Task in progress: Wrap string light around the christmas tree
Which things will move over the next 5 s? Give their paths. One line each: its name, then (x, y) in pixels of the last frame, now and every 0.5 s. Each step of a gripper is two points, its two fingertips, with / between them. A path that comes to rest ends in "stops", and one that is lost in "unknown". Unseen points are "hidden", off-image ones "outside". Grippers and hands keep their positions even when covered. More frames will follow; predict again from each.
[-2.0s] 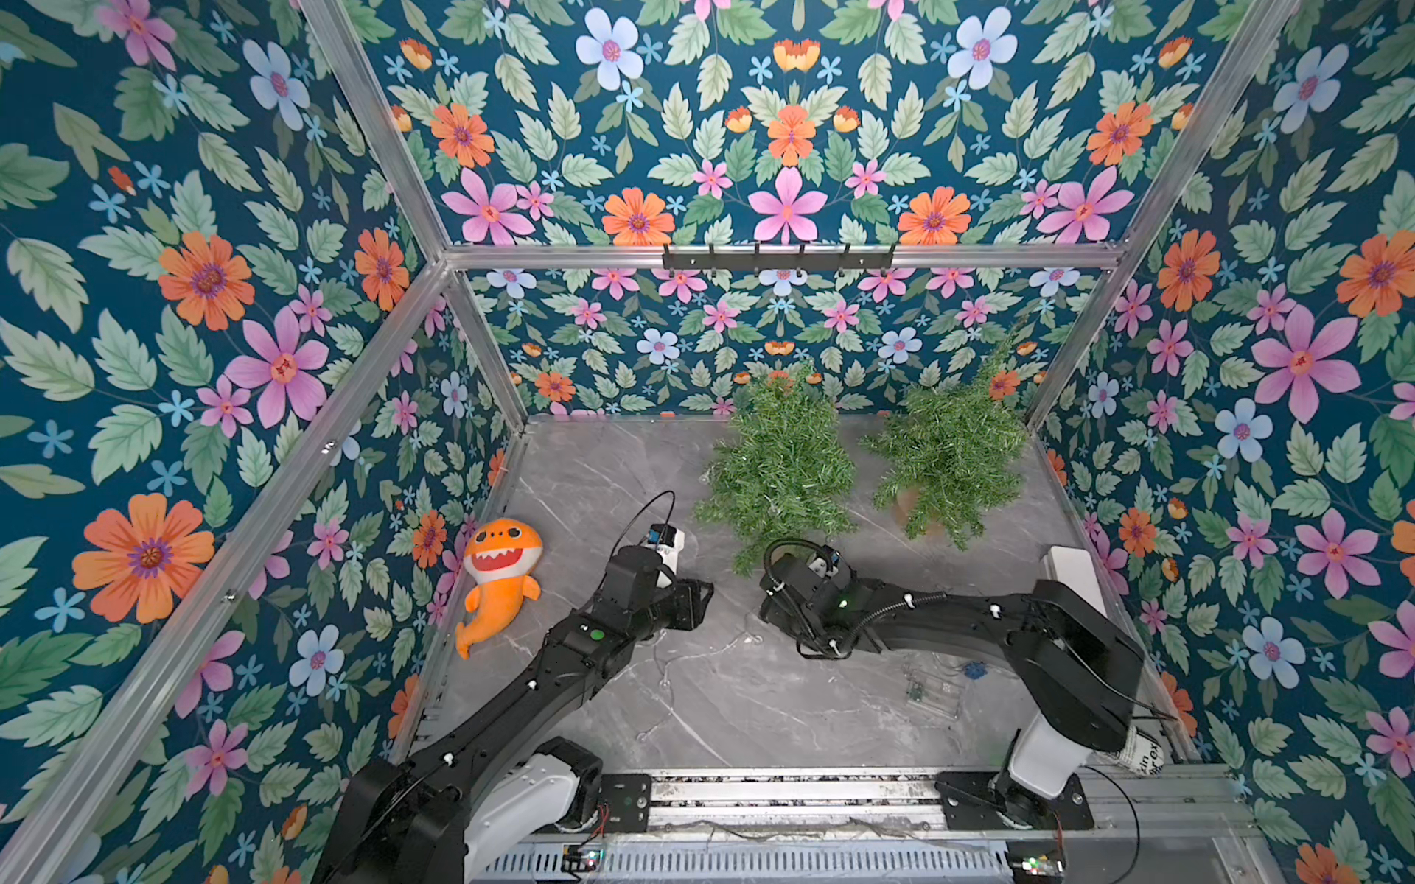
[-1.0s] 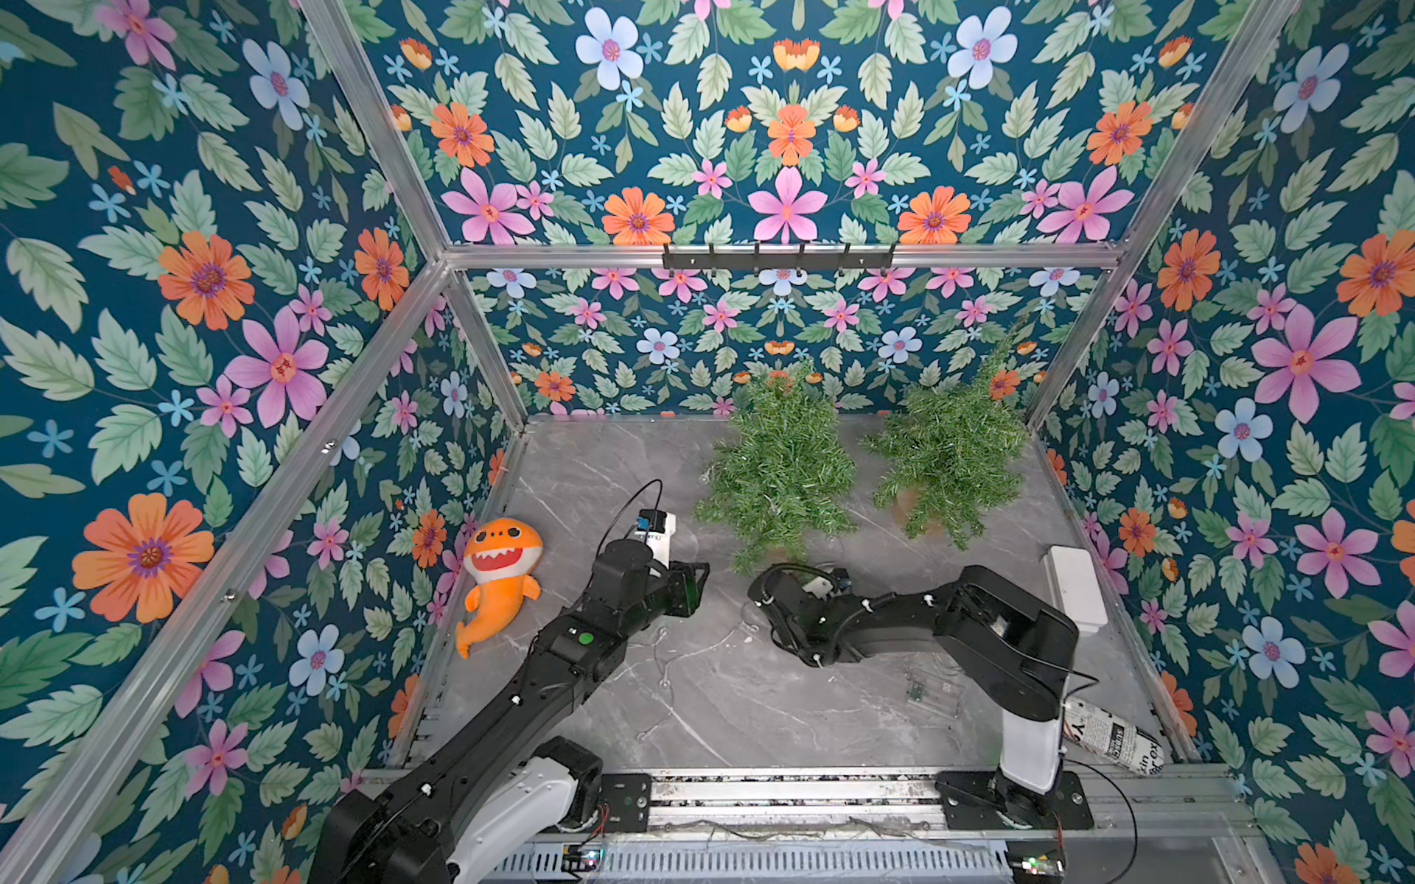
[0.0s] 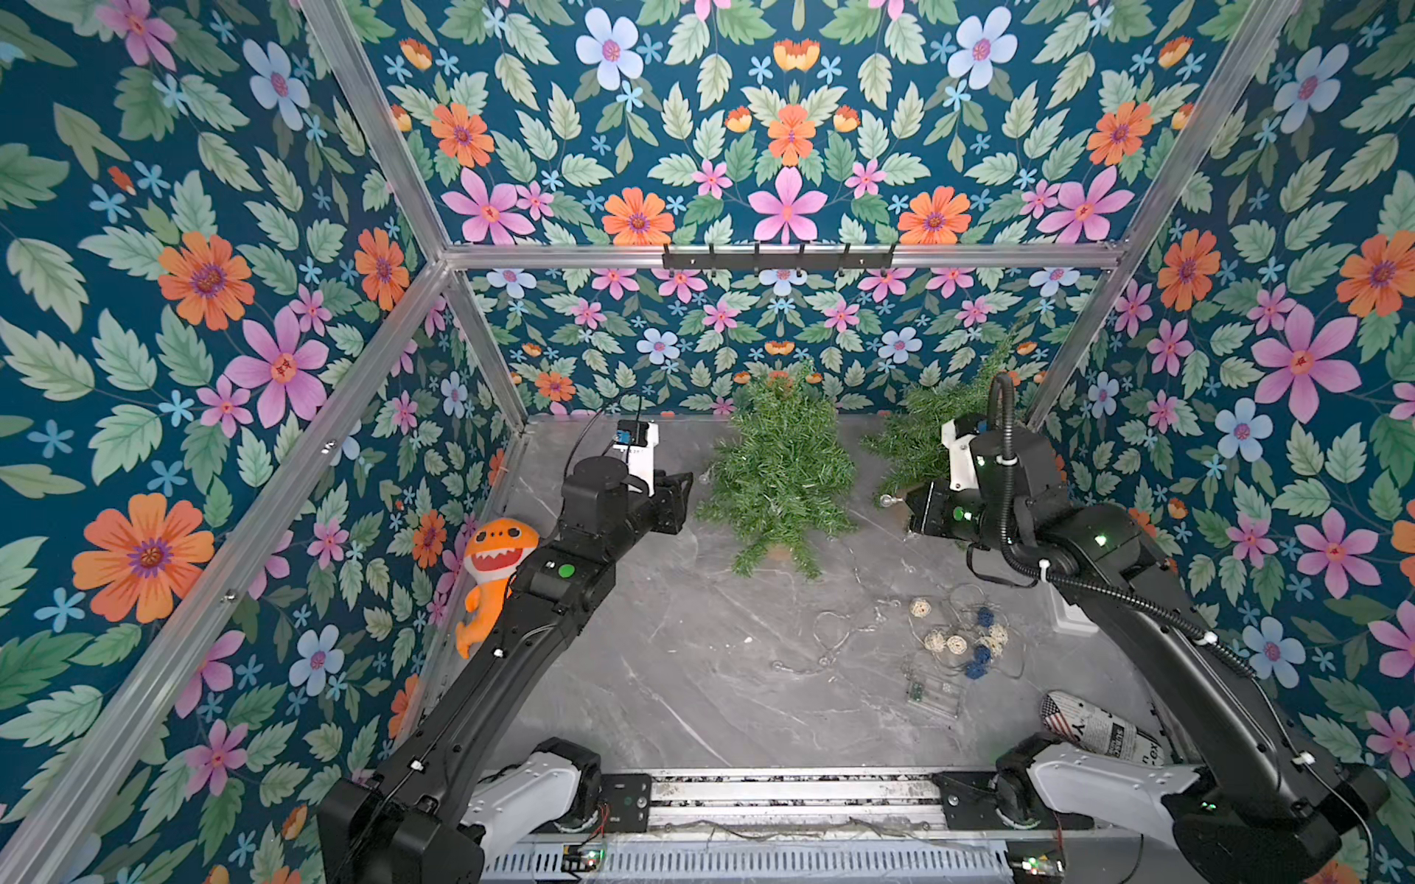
clear string light: (814, 634) (855, 598) (846, 569) (839, 543) (833, 528) (831, 515) (826, 509) (823, 513) (823, 513) (823, 509) (815, 490)
robot's left gripper: (668, 475)/(693, 479) (660, 420)/(685, 422) (693, 350)/(721, 355) (735, 357)/(763, 373) (763, 352)/(788, 371) (759, 321)/(760, 322) (726, 295)/(726, 295) (737, 320)/(737, 320) stops
robot's right gripper: (907, 498)/(908, 498) (893, 408)/(894, 408) (849, 345)/(849, 345) (797, 336)/(797, 336) (776, 331)/(776, 331) (779, 328)/(779, 329) (797, 331)/(806, 339) (839, 470)/(859, 474) (845, 529)/(873, 539) (853, 534)/(874, 542) (870, 515)/(871, 515)

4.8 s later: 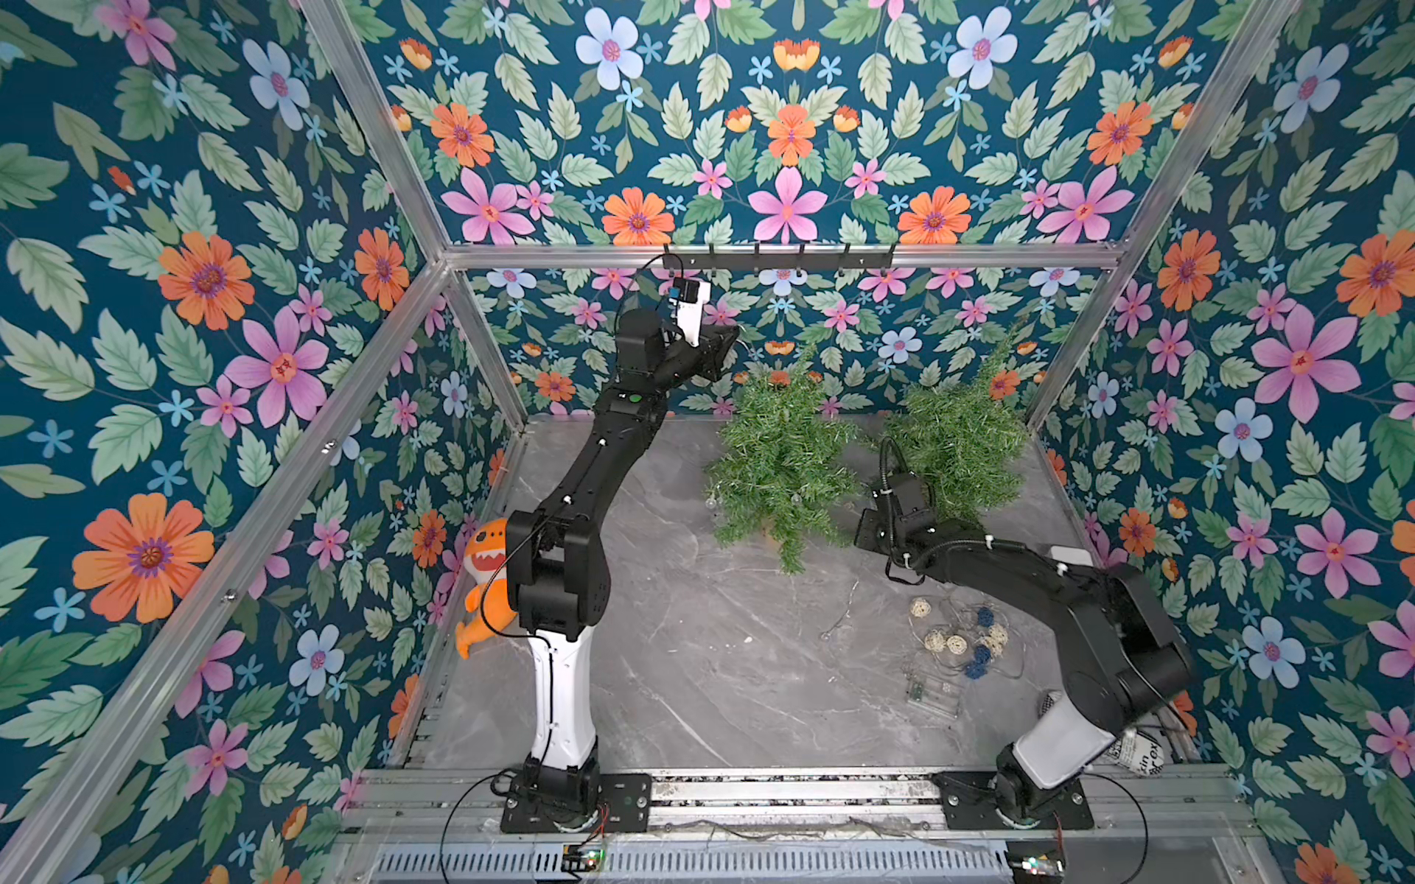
clear string light: (823, 504) (805, 469) (784, 460) (770, 466) (764, 470) (762, 473) (756, 475) stops
robot's left gripper: (736, 328)/(737, 328) (699, 308)/(699, 308) (687, 318)/(688, 318) (660, 335)/(661, 335) (628, 336)/(628, 336) (631, 336)/(632, 336) (640, 352)/(640, 352) stops
robot's right gripper: (871, 530)/(872, 530) (870, 429)/(871, 429) (833, 378)/(834, 378) (796, 364)/(807, 366) (818, 394)/(842, 399) (845, 431)/(873, 434) (757, 465)/(780, 455) (657, 435)/(681, 425) (685, 426)/(711, 417) (689, 422)/(700, 418) (661, 417)/(662, 416)

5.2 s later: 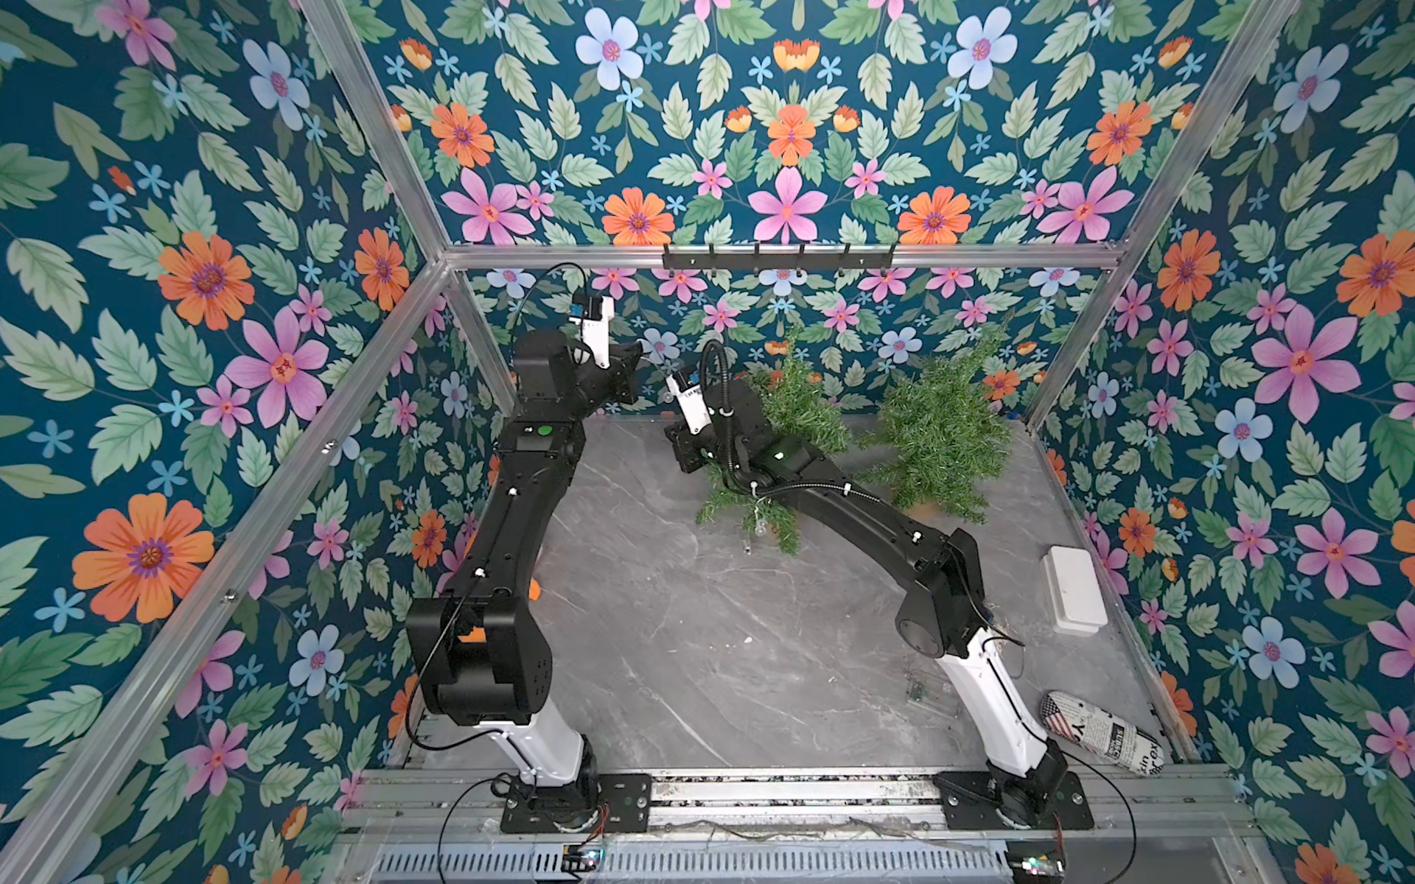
clear string light: (750, 475) (750, 475) (750, 473) (741, 466) (741, 470) (741, 473) (741, 475) (735, 475) (729, 473) (701, 471) (678, 478)
robot's left gripper: (640, 346)/(640, 347) (641, 346)/(641, 346) (641, 348)/(641, 348) (590, 366)/(624, 366) (595, 496)/(631, 486) (542, 442)/(588, 429) (669, 502)/(701, 507) (652, 476)/(682, 479) (660, 463)/(660, 463) (595, 413)/(596, 413) (582, 434)/(582, 433)
robot's right gripper: (669, 428)/(677, 424) (682, 428)/(707, 417) (673, 423)/(679, 419) (646, 415)/(651, 412) (647, 427)/(652, 424) (657, 438)/(663, 436) (653, 439)/(659, 438) (641, 446)/(647, 446) (636, 440)/(652, 442) (662, 459)/(690, 457) (679, 489)/(706, 484)

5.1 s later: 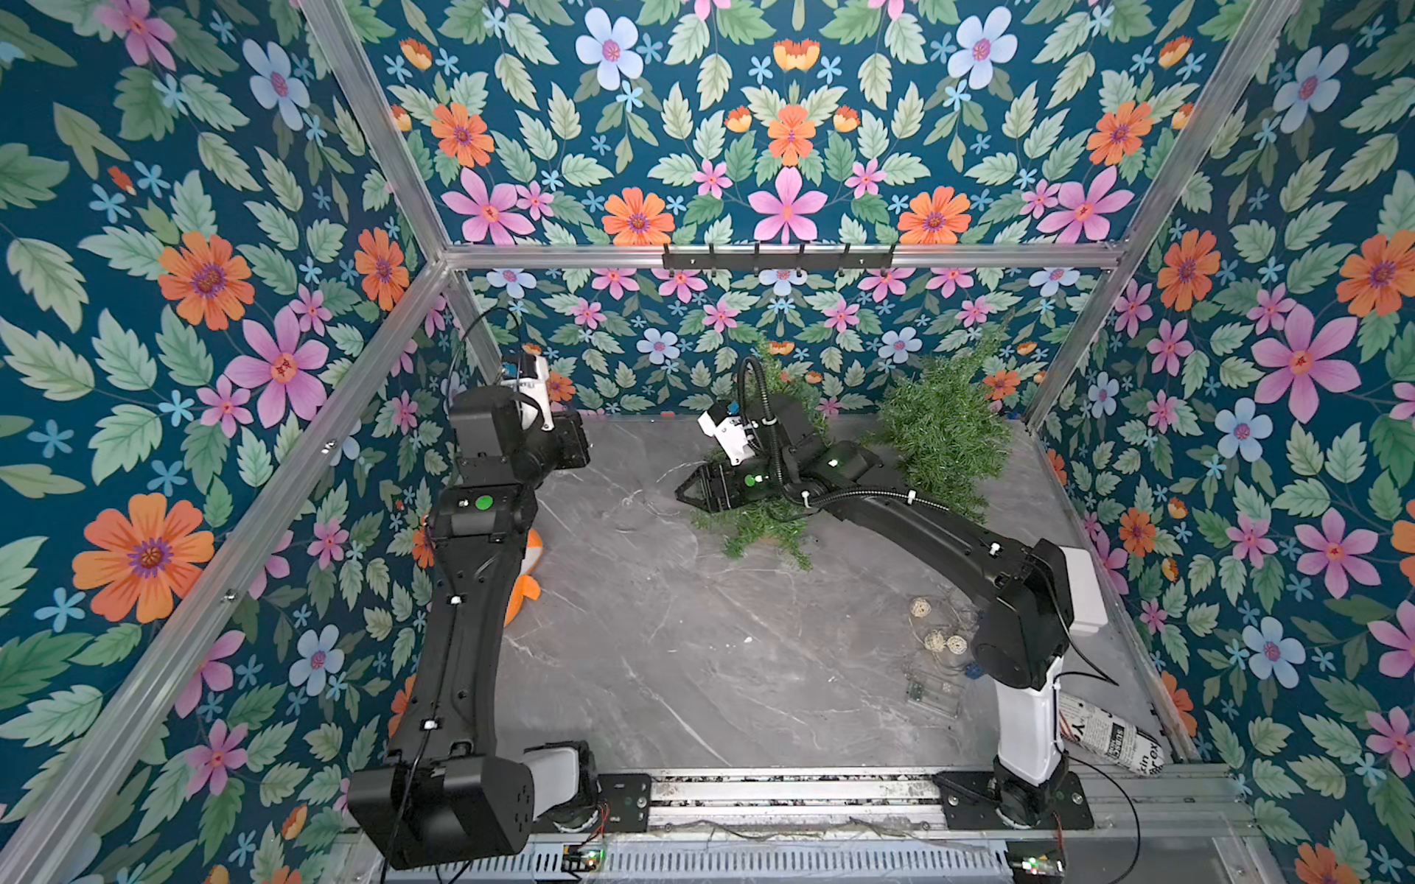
clear string light: (674, 480) (673, 485) (673, 490) (671, 488) (666, 483) (661, 471) (661, 471) (668, 471) (668, 474) (665, 480) (721, 493)
robot's left gripper: (577, 417)/(577, 417) (601, 422)/(602, 421) (601, 429)/(602, 429) (600, 427)/(601, 427) (585, 404)/(585, 404) (577, 381)/(577, 380) (585, 380)/(585, 380) (603, 388)/(604, 388) (598, 373)/(598, 373) (591, 365)/(591, 364) (646, 384)/(646, 384)
robot's right gripper: (679, 493)/(706, 486) (675, 538)/(695, 527) (625, 556)/(651, 540) (604, 536)/(633, 522) (624, 563)/(625, 563) (656, 595)/(657, 595) (625, 567)/(649, 553) (599, 512)/(628, 500) (608, 545)/(609, 544) (649, 572)/(649, 571) (779, 516)/(780, 515)

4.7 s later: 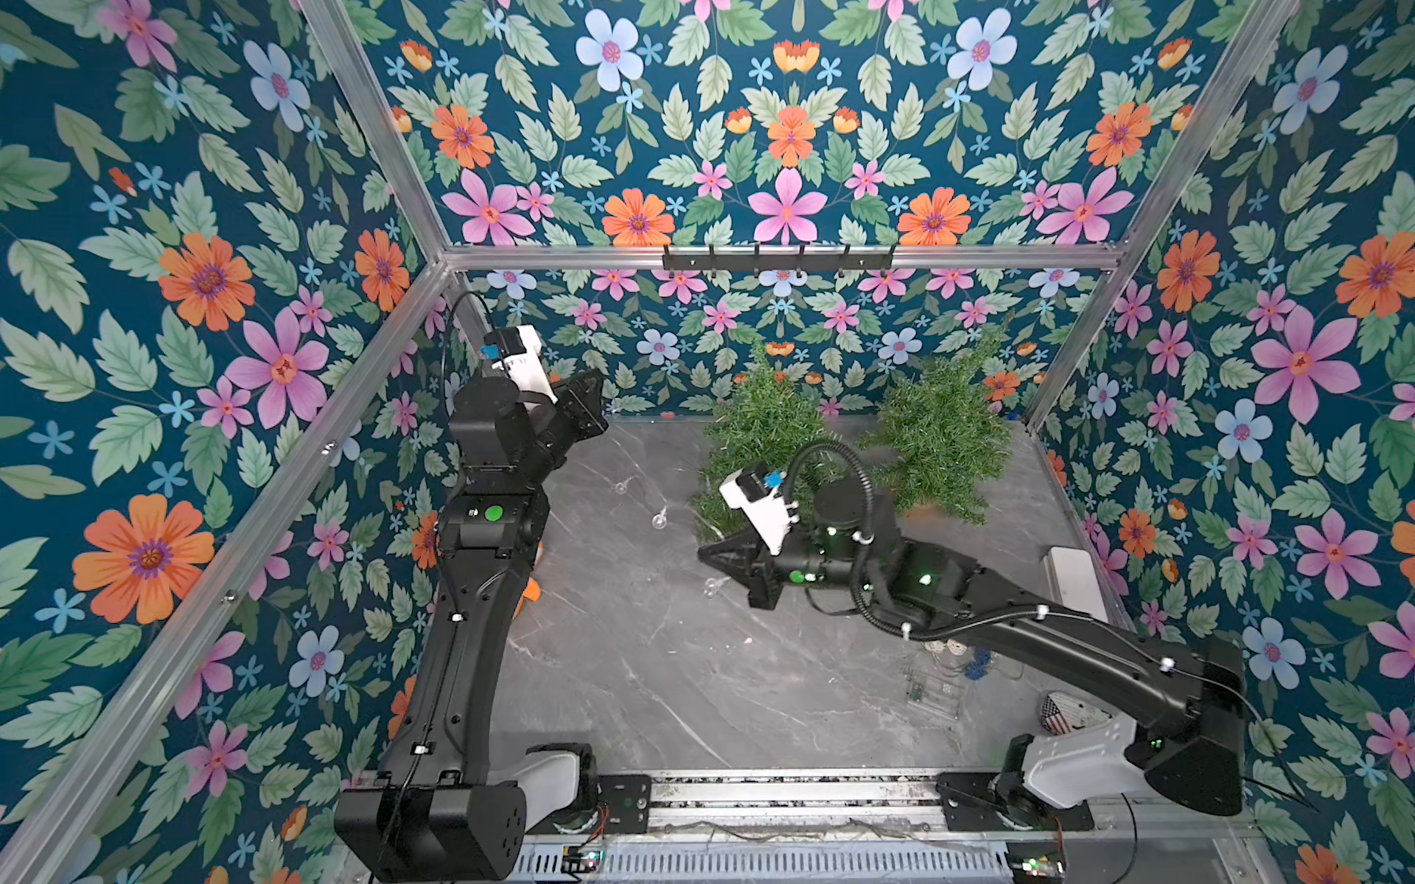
clear string light: (692, 497) (740, 490) (771, 471) (778, 465) (778, 461) (778, 460) (778, 463) (779, 471) stops
robot's left gripper: (601, 373)/(602, 373) (663, 388)/(664, 388) (706, 398)/(707, 397) (714, 407)/(727, 408) (688, 414)/(717, 418) (686, 427)/(717, 432) (683, 435)/(714, 440) (681, 444)/(713, 449) (685, 451)/(716, 455) (683, 476)/(715, 480) (679, 495)/(713, 499)
robot's right gripper: (699, 553)/(700, 552) (798, 521)/(799, 521) (865, 470)/(866, 470) (855, 397)/(856, 397) (829, 408)/(829, 408) (827, 385)/(828, 385) (821, 424)/(840, 422) (841, 449)/(867, 449) (852, 520)/(873, 520) (801, 556)/(822, 551) (853, 540)/(875, 542)

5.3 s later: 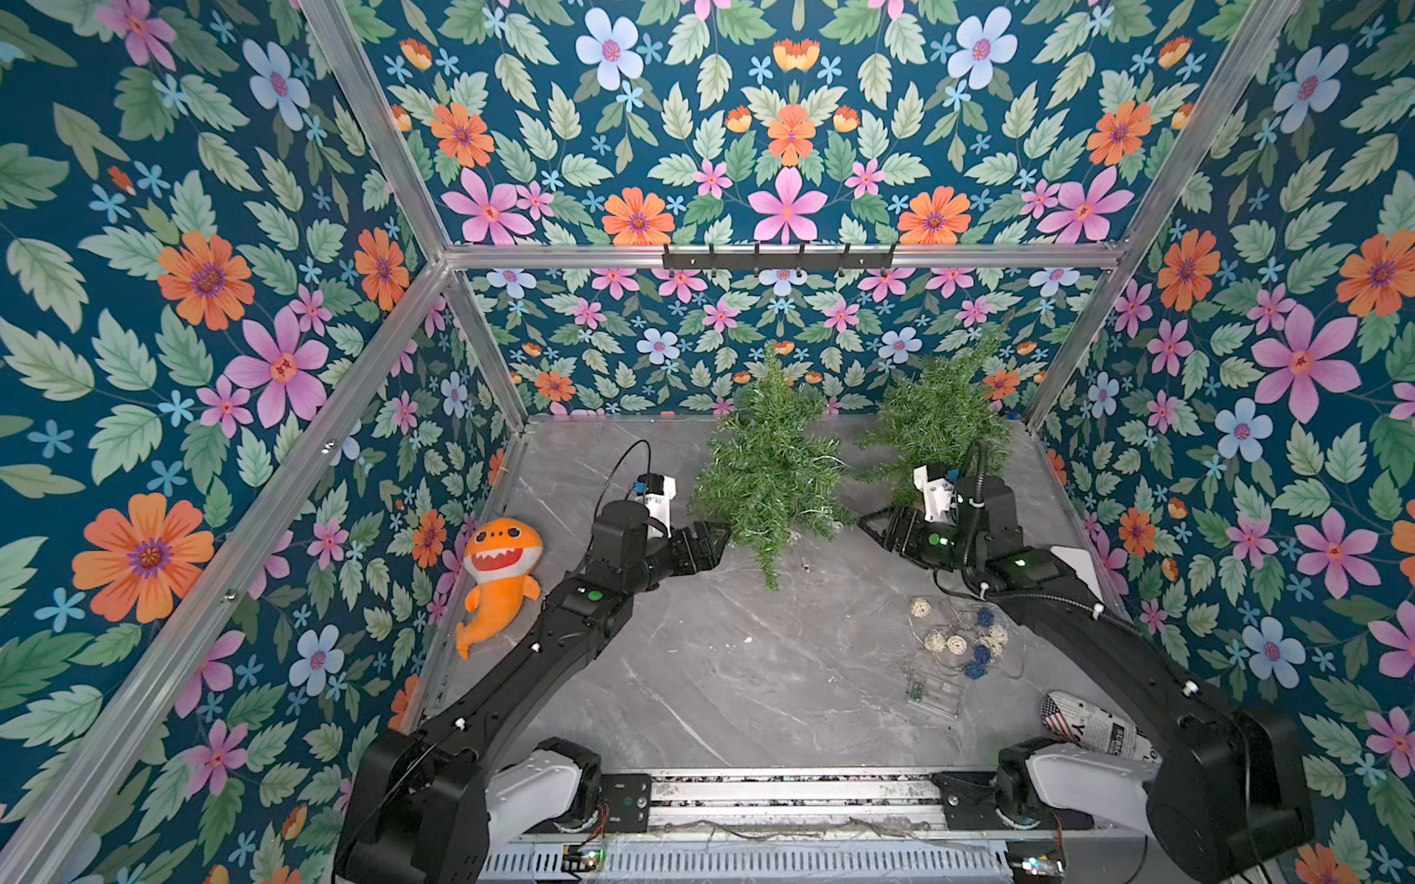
clear string light: (776, 480) (776, 480) (776, 475) (716, 484) (630, 483) (646, 485) (655, 478) stops
small green christmas tree: (769, 469) (769, 469) (769, 464) (709, 473) (623, 476) (639, 480) (649, 472) (665, 462) stops
robot's left gripper: (693, 536)/(730, 531) (730, 531)/(756, 524) (746, 521)/(748, 521) (690, 520)/(690, 520) (635, 528)/(635, 528) (655, 503)/(655, 503) (680, 498)/(680, 498) (672, 523)/(672, 523) (651, 525)/(651, 525) (637, 528)/(653, 525) (645, 531)/(667, 528)
robot's right gripper: (860, 522)/(881, 534) (835, 514)/(848, 526) (826, 521)/(829, 524) (777, 530)/(779, 531) (715, 528)/(716, 528) (715, 523)/(723, 529) (711, 539)/(722, 549) (687, 542)/(698, 551) (680, 548)/(691, 558) (694, 551)/(705, 562) (727, 549)/(739, 560)

